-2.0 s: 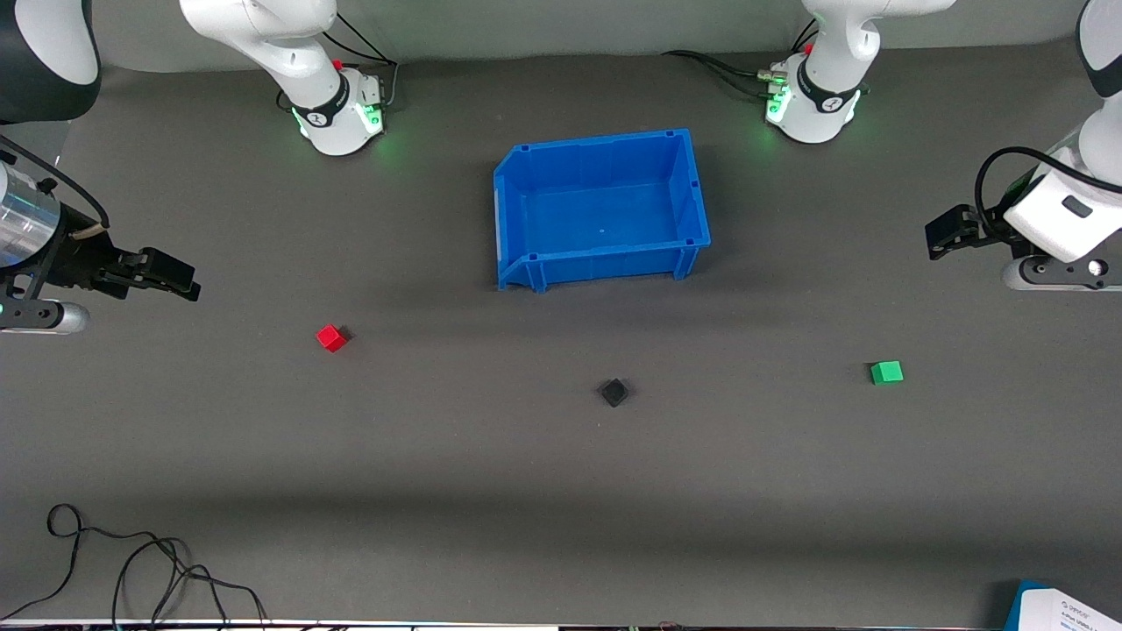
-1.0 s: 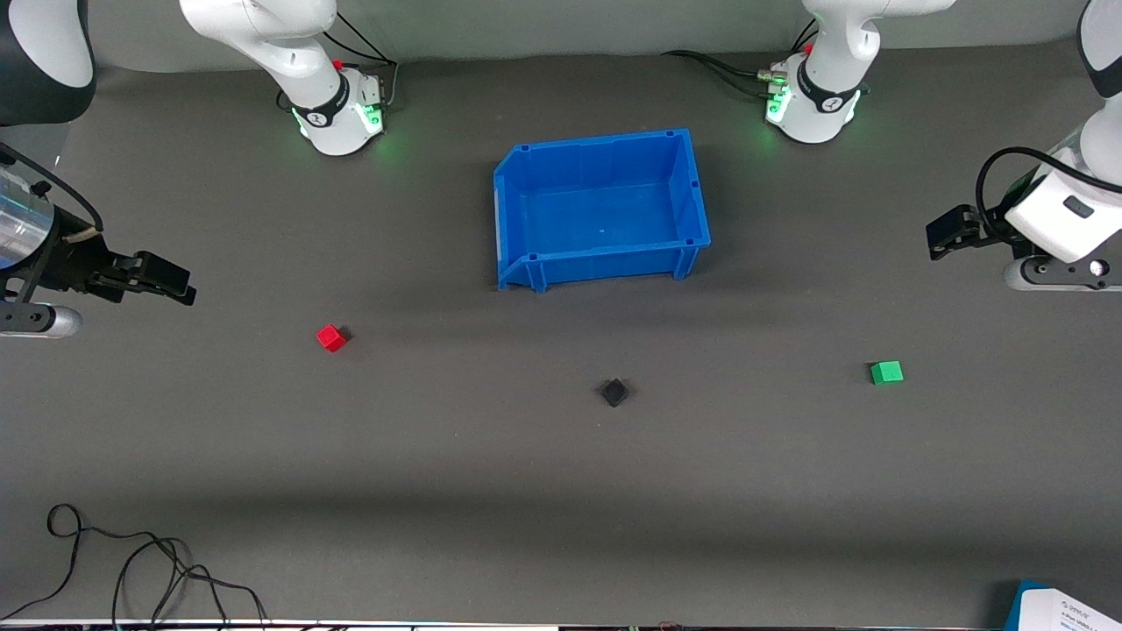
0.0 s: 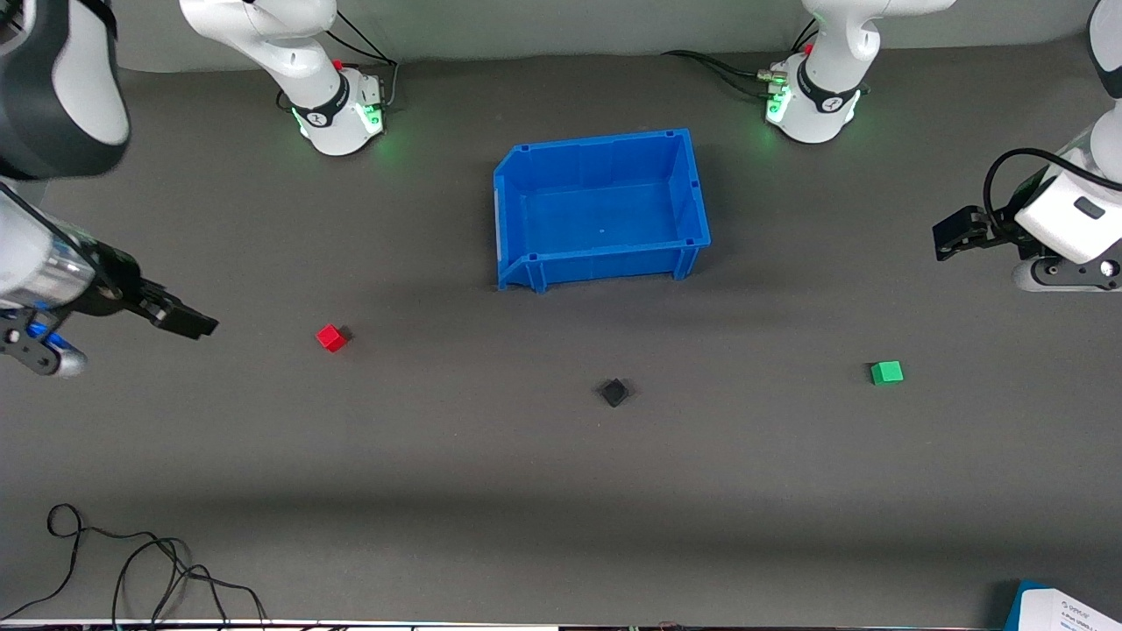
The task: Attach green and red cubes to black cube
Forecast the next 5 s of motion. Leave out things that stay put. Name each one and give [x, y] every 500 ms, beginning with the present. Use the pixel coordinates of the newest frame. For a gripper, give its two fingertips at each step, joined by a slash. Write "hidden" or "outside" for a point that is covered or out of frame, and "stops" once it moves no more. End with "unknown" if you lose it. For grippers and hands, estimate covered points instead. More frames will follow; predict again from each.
red cube: [331, 338] [331, 338] [331, 338] [331, 338] [331, 338] [330, 340] [325, 344] [328, 353] [374, 379] [438, 398] [457, 398]
robot's left gripper: [941, 254]/[1017, 253] [944, 255]/[1020, 253] [948, 256]/[1024, 253] [960, 268]/[1026, 242] [996, 291]/[1032, 238] [981, 353]/[980, 294] [965, 367]/[953, 314] [938, 375]/[923, 326] [918, 388]/[904, 342] [904, 394]/[891, 349] [889, 389]/[881, 359]
robot's right gripper: [163, 295]/[212, 327] [239, 302]/[265, 351] [275, 314]/[295, 358] [294, 314]/[316, 352] [310, 327]/[331, 362] [319, 333]/[335, 360] [324, 342]/[332, 357] [310, 351]/[319, 367] [365, 376]/[372, 394] [445, 395]/[448, 415] [458, 394]/[460, 414]

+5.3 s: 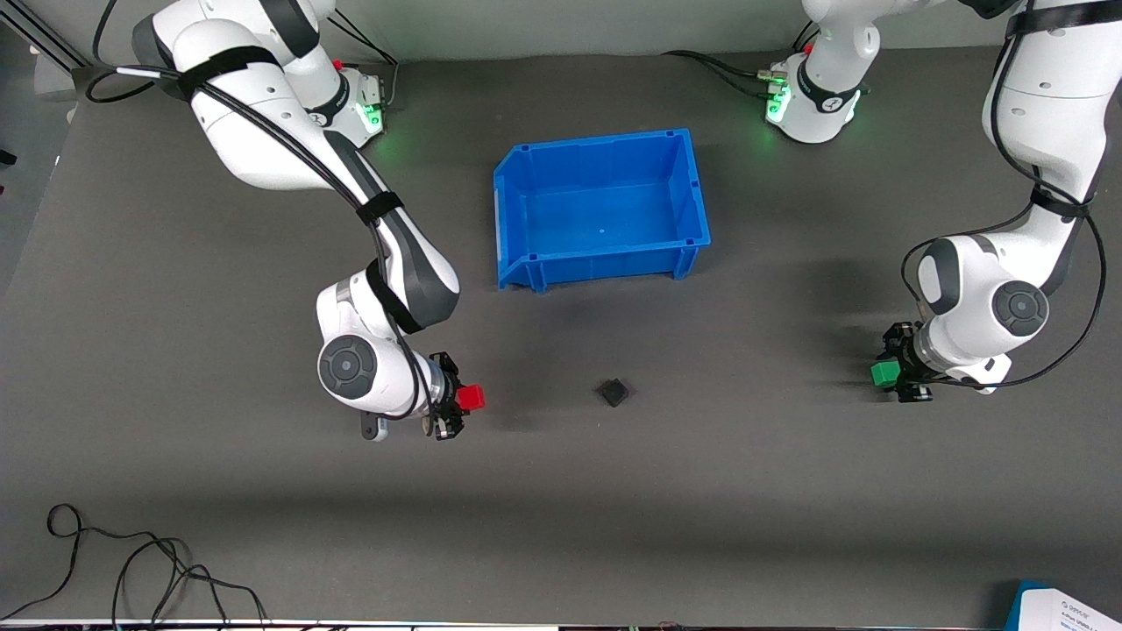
red cube: [470, 398] [473, 399] [484, 396] [533, 399] [561, 407] [579, 397] [588, 403] [593, 409] [597, 408] [602, 406] [608, 407]
green cube: [887, 372] [887, 373] [887, 374] [895, 384] [887, 396] [848, 398] [811, 392] [779, 385] [753, 380] [728, 375] [713, 373]
robot's left gripper: [889, 390]/[882, 360] [889, 386]/[884, 368] [890, 387]/[885, 369] [900, 396]/[895, 377] [890, 408]/[885, 389] [849, 411]/[845, 391] [820, 407]/[817, 387] [775, 395]/[772, 376] [735, 378]/[732, 360] [713, 374]/[709, 356] [720, 381]/[715, 363]
robot's right gripper: [462, 392]/[464, 412] [465, 393]/[467, 414] [477, 390]/[479, 411] [531, 394]/[530, 415] [557, 403]/[556, 423] [577, 390]/[580, 409] [578, 406]/[583, 423] [585, 410]/[589, 428] [593, 403]/[598, 420] stops

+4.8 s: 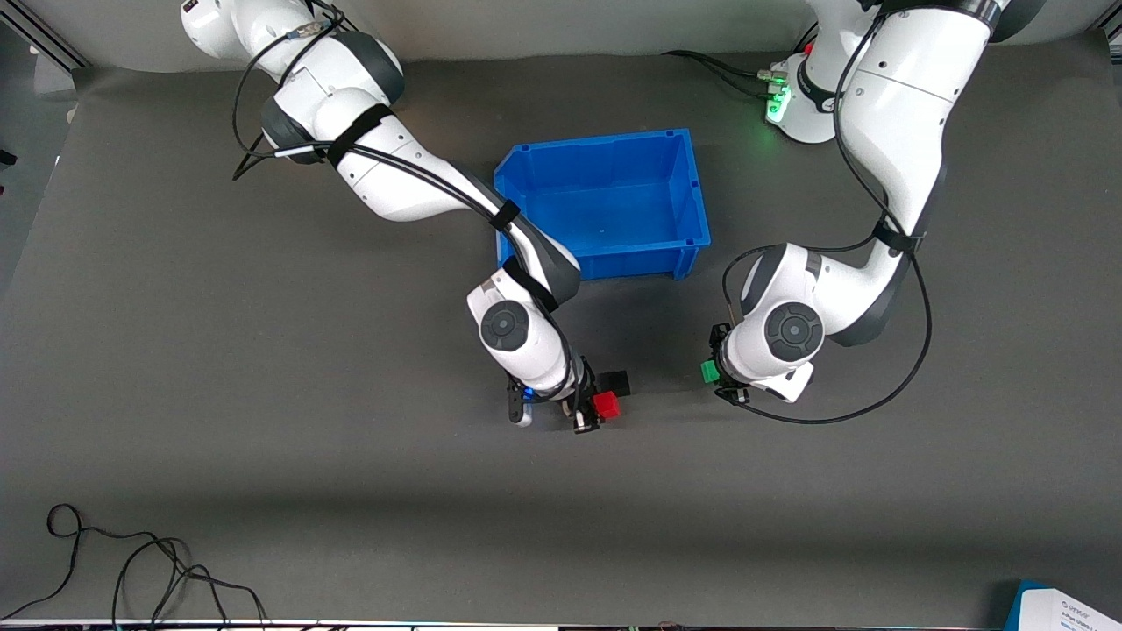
red cube: [605, 405] [612, 409] [620, 413] [626, 417] [627, 414] [627, 411] stops
green cube: [712, 372] [714, 375] [717, 378] [717, 381] [701, 382] [686, 383] [673, 384] stops
black cube: [615, 384] [626, 391] [637, 399] [647, 405] stops
robot's left gripper: [717, 381]/[713, 362] [721, 382]/[716, 363] [721, 385]/[716, 367] [724, 392]/[718, 374] [721, 395]/[716, 377] [704, 393]/[699, 375] [674, 395]/[671, 377] [670, 398]/[667, 380] [679, 402]/[675, 384] stops
robot's right gripper: [598, 402]/[600, 421] [605, 416]/[600, 435] [620, 409]/[612, 427] [629, 408]/[620, 425] [634, 403]/[625, 421] [628, 401]/[620, 418] [626, 402]/[619, 420] [626, 405]/[619, 422] [622, 405]/[615, 423] [623, 404]/[616, 422] [629, 397]/[623, 415]

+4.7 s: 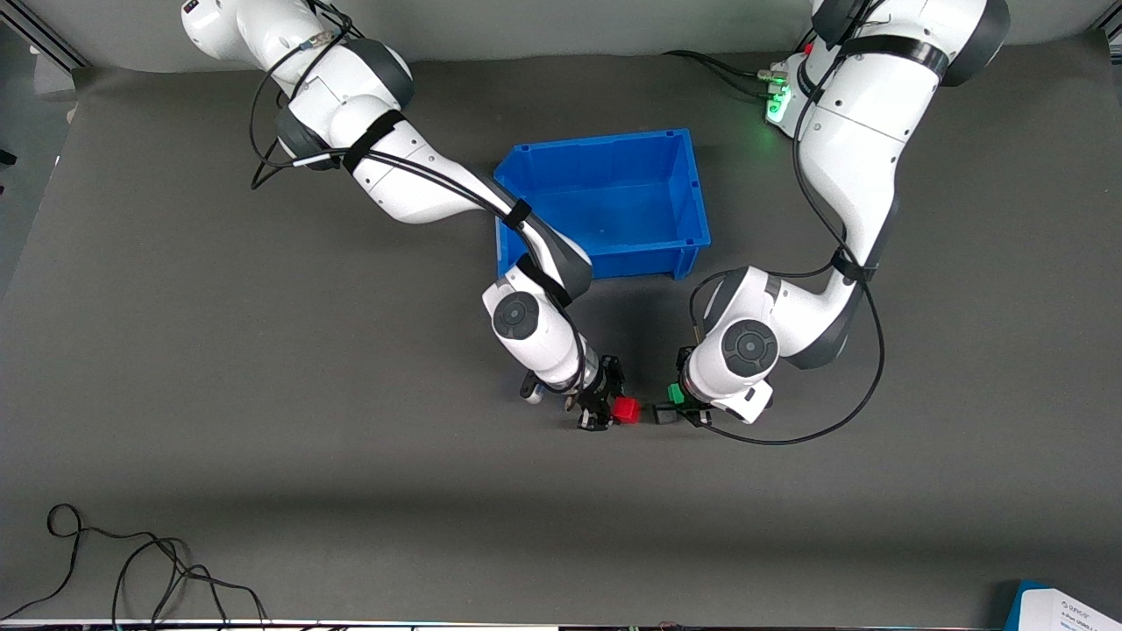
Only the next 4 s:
robot's left gripper: [683, 404]/[679, 386] [674, 400]/[671, 382] [671, 398]/[668, 380] [670, 397]/[668, 379] [675, 415]/[669, 381] [722, 445]/[711, 395] [856, 465]/[856, 406] [1010, 402]/[1042, 347] [1060, 343]/[1120, 302]
robot's right gripper: [623, 403]/[617, 421] [628, 396]/[623, 414] [627, 389]/[617, 422] [611, 384]/[604, 432] [552, 380]/[552, 432] [454, 338]/[469, 392] [331, 301]/[368, 341] [173, 263]/[229, 287] [147, 237]/[209, 255]

